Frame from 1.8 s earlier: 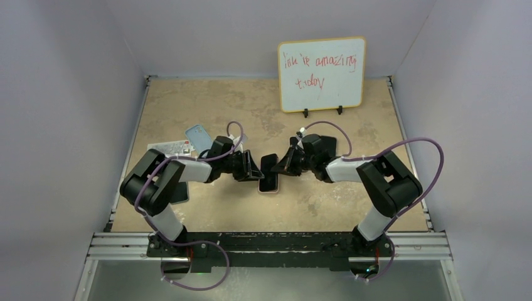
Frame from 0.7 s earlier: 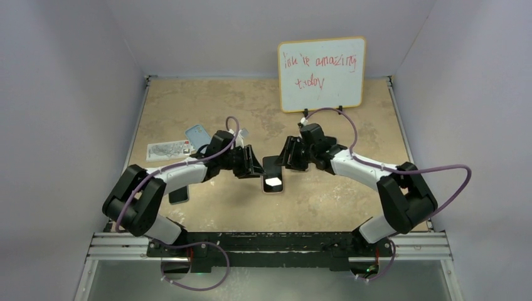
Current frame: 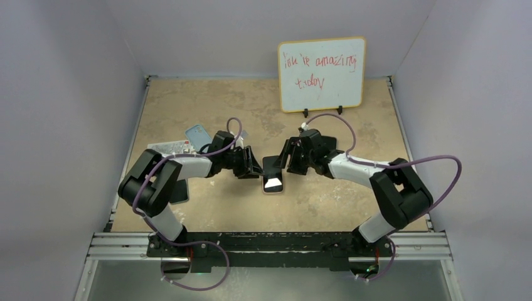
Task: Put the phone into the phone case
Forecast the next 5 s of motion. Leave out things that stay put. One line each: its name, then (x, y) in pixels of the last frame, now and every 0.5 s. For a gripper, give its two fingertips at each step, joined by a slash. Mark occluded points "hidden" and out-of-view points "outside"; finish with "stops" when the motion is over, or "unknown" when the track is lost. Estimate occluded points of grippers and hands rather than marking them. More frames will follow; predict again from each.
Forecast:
black phone for pink case: (273, 174) (270, 174) (267, 173) (264, 172) (263, 171) (263, 172) (265, 160) (262, 154) (259, 151) stops
pink phone case: (273, 175) (270, 175) (268, 174) (265, 172) (264, 172) (264, 172) (265, 160) (262, 154) (259, 151) stops
robot's left gripper: (259, 175)/(264, 173) (259, 178)/(263, 176) (258, 180)/(260, 179) (257, 180)/(259, 179) (256, 180)/(259, 179) (256, 182)/(258, 181) (244, 169)/(255, 164) (254, 156)/(259, 153) stops
robot's right gripper: (274, 165)/(286, 170) (267, 169)/(279, 174) (265, 167)/(275, 174) (262, 168)/(268, 173) (268, 174)/(268, 174) (264, 173)/(269, 175) (270, 167)/(270, 167) (270, 160)/(270, 160) (265, 157)/(265, 157) (264, 158)/(267, 159) (264, 167)/(267, 168)

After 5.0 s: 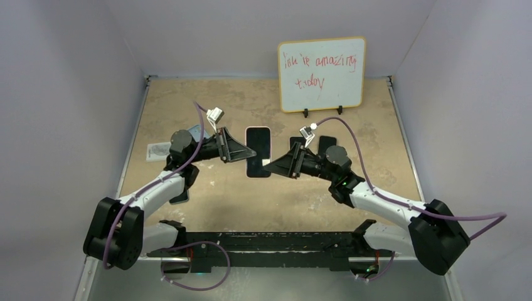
black phone for pink case: (258, 152) (258, 155) (258, 156) (261, 166) (264, 174) (264, 175) (264, 174) (263, 167) (263, 159) (268, 151) (266, 153)
pink phone case: (258, 152) (258, 155) (258, 156) (261, 166) (264, 174) (264, 175) (264, 174) (263, 167) (263, 159) (268, 152) (266, 153)
robot's left gripper: (256, 152)/(256, 152) (255, 154)/(256, 154) (255, 157)/(256, 157) (259, 168)/(259, 169) (262, 174)/(262, 175) (261, 176)/(261, 176) (262, 175)/(262, 176) (262, 173)/(263, 173) (260, 159)/(262, 158) (266, 151)/(268, 150) (245, 145)/(260, 141)
robot's right gripper: (264, 167)/(267, 168) (262, 172)/(263, 172) (263, 172)/(267, 174) (265, 159)/(275, 158) (271, 158)/(276, 158) (275, 160)/(275, 160) (276, 159)/(277, 159) (274, 158)/(280, 158) (276, 160)/(290, 161) (281, 164)/(296, 163) (282, 165)/(297, 164)

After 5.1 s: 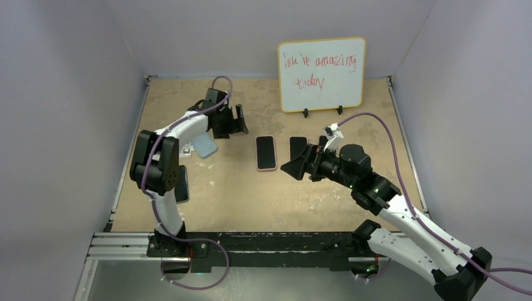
light blue phone case: (201, 141) (201, 141) (201, 141) (203, 143) (213, 155) (225, 167) stops
robot's left gripper: (229, 137)/(247, 132) (208, 135)/(220, 132) (211, 141)/(217, 140) (215, 142)/(216, 142) (224, 161)/(225, 161) (230, 171)/(236, 170) (192, 163)/(211, 155) (166, 172)/(188, 162) (166, 180)/(188, 169) (170, 179)/(188, 170) (176, 177)/(193, 169)

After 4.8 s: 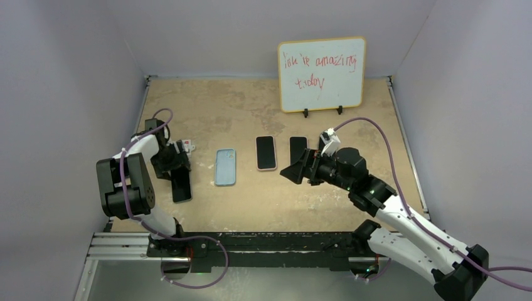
light blue phone case: (225, 167) (225, 167) (226, 167) (226, 167) (227, 167) (228, 167) (229, 167) (229, 167) (229, 167) (234, 167) (237, 178)
black phone for blue case: (181, 183) (192, 180) (201, 179) (211, 177) (213, 177) (215, 177) (223, 173) (234, 168) (245, 163) (256, 169) (260, 175)
robot's left gripper: (173, 178)/(190, 170) (185, 175)/(201, 166) (197, 173)/(210, 164) (204, 174)/(211, 170) (206, 174)/(212, 170) (207, 174)/(212, 171) (207, 175)/(214, 169) (205, 164)/(216, 157) (215, 165)/(223, 161) (222, 166)/(226, 164) (227, 176)/(228, 176)
robot's right gripper: (282, 171)/(297, 171) (279, 172)/(295, 173) (262, 181)/(273, 182) (228, 181)/(237, 181) (223, 178)/(228, 179) (220, 176)/(225, 177) (220, 173)/(220, 173) (234, 165)/(234, 165) (252, 161)/(252, 161) (264, 168)/(264, 168) (267, 174)/(267, 174)

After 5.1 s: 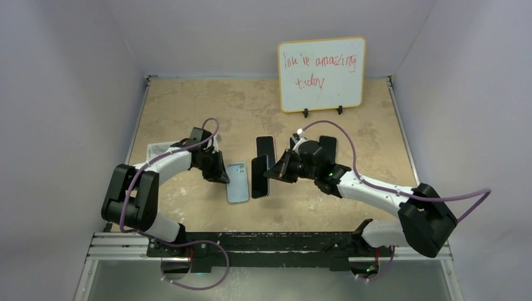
black phone for blue case: (260, 176) (252, 177) (240, 175) (238, 180) stops
robot's right gripper: (266, 174)/(266, 174) (258, 174)/(258, 174) (245, 172)/(245, 172) (244, 177)/(244, 177) (241, 179)/(241, 179) (241, 179)/(242, 180) (240, 177)/(250, 179) (241, 178)/(257, 181) (232, 178)/(248, 182) (236, 173)/(248, 181) (232, 166)/(241, 175)

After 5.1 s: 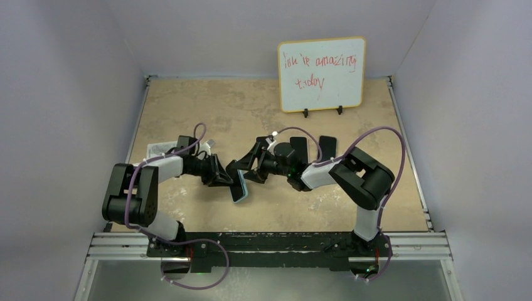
light blue phone case: (239, 182) (239, 181) (239, 181) (239, 181) (244, 173) (249, 164) (246, 161) (245, 156) stops
black phone for blue case: (237, 181) (237, 180) (237, 180) (237, 180) (242, 172) (248, 164) (246, 161) (245, 156) stops
robot's left gripper: (231, 183)/(233, 181) (232, 184)/(234, 182) (232, 184)/(234, 182) (232, 184)/(235, 182) (230, 185)/(235, 181) (231, 164)/(241, 158) (243, 159)/(246, 155) (247, 155)/(248, 154) stops
robot's right gripper: (232, 166)/(241, 175) (236, 173)/(242, 177) (239, 175)/(240, 176) (239, 176)/(239, 177) (240, 176)/(241, 176) (254, 160)/(254, 160) (252, 156)/(252, 156) (252, 153)/(253, 154) (253, 168)/(255, 169) (253, 169)/(255, 171) (254, 173)/(254, 173)

